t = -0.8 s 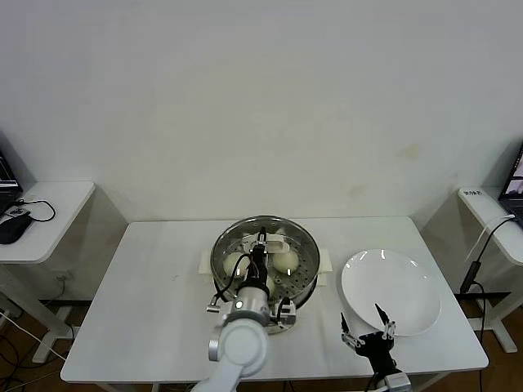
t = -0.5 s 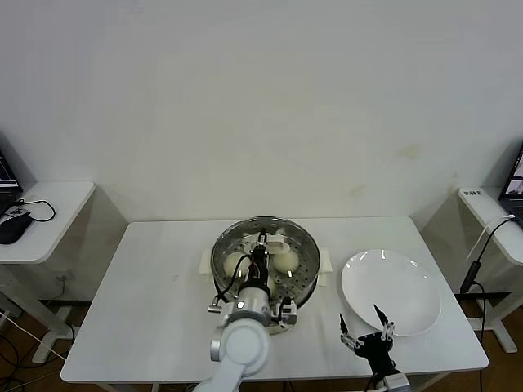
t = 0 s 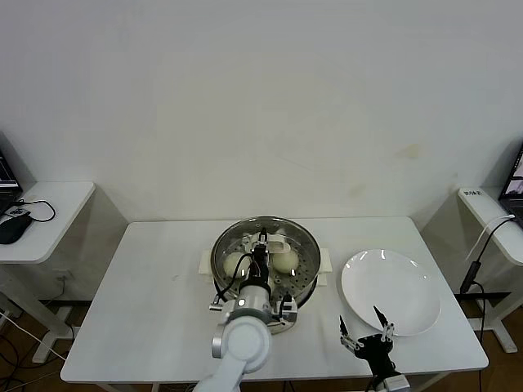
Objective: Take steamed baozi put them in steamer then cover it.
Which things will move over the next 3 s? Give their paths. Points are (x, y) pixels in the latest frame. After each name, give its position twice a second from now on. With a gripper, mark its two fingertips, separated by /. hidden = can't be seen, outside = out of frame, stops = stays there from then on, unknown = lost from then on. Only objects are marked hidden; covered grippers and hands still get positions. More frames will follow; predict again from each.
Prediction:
robot's left gripper: (267, 231)/(267, 233) (266, 231)/(266, 234) (268, 227)/(269, 241) (262, 229)/(266, 255) (234, 246)/(256, 273) (164, 281)/(204, 291) (129, 318)/(169, 320)
robot's right gripper: (375, 307)/(342, 315) (373, 307)/(341, 315) (372, 308)/(340, 316) (372, 309)/(340, 318) (380, 312)/(347, 321) (384, 318)/(351, 328) (383, 322)/(350, 332)

